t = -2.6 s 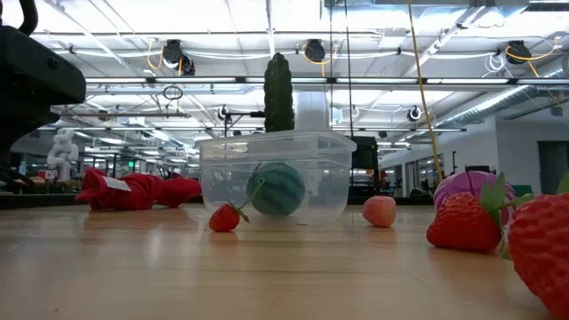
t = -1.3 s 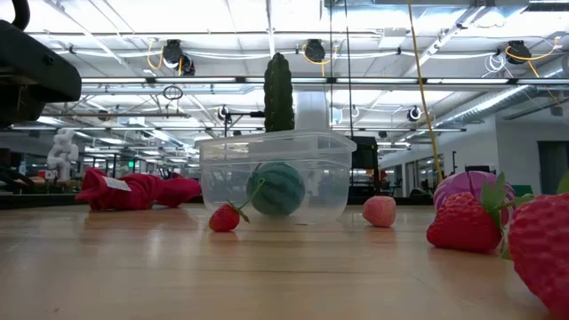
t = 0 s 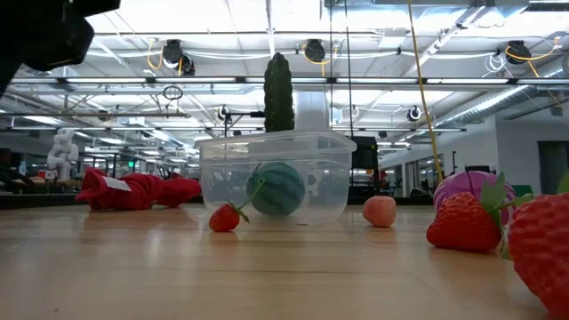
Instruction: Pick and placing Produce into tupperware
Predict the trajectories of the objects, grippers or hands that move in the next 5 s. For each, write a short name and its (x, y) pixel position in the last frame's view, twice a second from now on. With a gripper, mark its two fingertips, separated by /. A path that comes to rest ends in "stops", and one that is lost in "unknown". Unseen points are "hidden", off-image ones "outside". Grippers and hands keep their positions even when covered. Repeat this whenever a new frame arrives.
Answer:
pink dragon fruit: hidden hidden (4, 192) (10, 196) stops

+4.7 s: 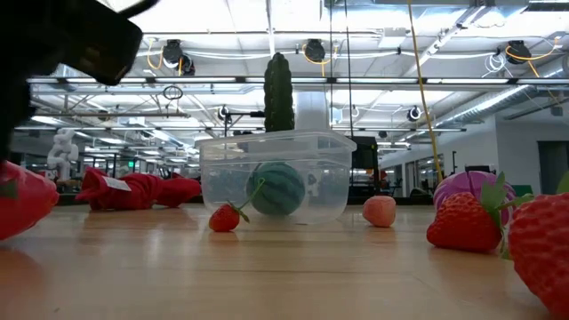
pink dragon fruit: (13, 199) (13, 199) (13, 199) (13, 196) (19, 162) (75, 66) (181, 49) (253, 65) (255, 106) (259, 112) (260, 119)
robot's left gripper: outside outside outside outside outside (84, 102)/(105, 72) (196, 75)/(214, 53) (261, 89)/(277, 72) (259, 128)/(275, 119) (261, 132)/(277, 124) (263, 131)/(280, 125)

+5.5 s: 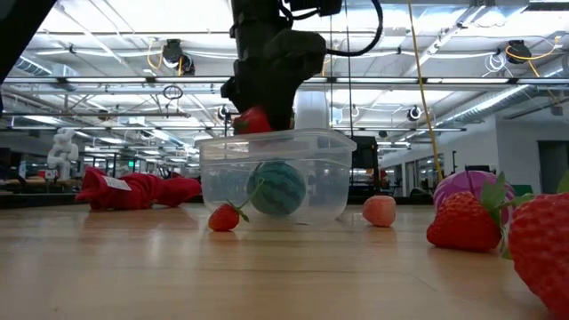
pink dragon fruit: (260, 126) (252, 149) (243, 173) (236, 192) stops
robot's left gripper: (267, 146)/(283, 141) (257, 161)/(272, 161) (257, 162)/(275, 161) (255, 162)/(277, 161) (258, 106)/(282, 91) (137, 40)/(154, 21) (43, 99)/(56, 83) (41, 112)/(53, 104) stops
robot's right gripper: outside outside outside outside outside outside outside outside/(444, 17) (483, 41)/(456, 71) (500, 24)/(448, 83) (559, 39)/(478, 109)

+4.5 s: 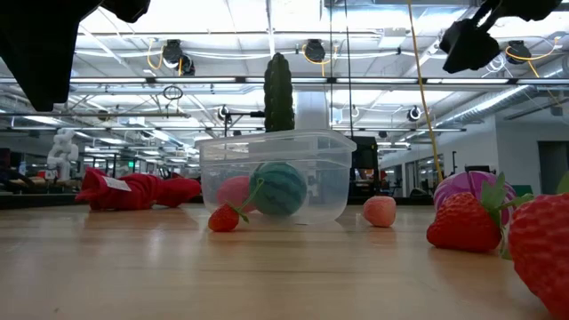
purple onion: (475, 201) (475, 201) (475, 201) (477, 201) (482, 201) (488, 201) (491, 201) (492, 202) (504, 202) (491, 201) (494, 202)
robot's left gripper: (43, 112)/(55, 104) (44, 112)/(54, 104) (43, 112)/(54, 104) (43, 112)/(54, 104) (43, 112)/(54, 104) (38, 111)/(48, 103) (34, 110)/(43, 101) stops
robot's right gripper: (500, 24)/(448, 83) (559, 39)/(478, 109) (511, 109)/(449, 145) (496, 136)/(438, 166) (495, 162)/(448, 186) (508, 162)/(457, 199) (522, 220)/(468, 239) (512, 233)/(463, 248) (513, 234)/(461, 248) stops

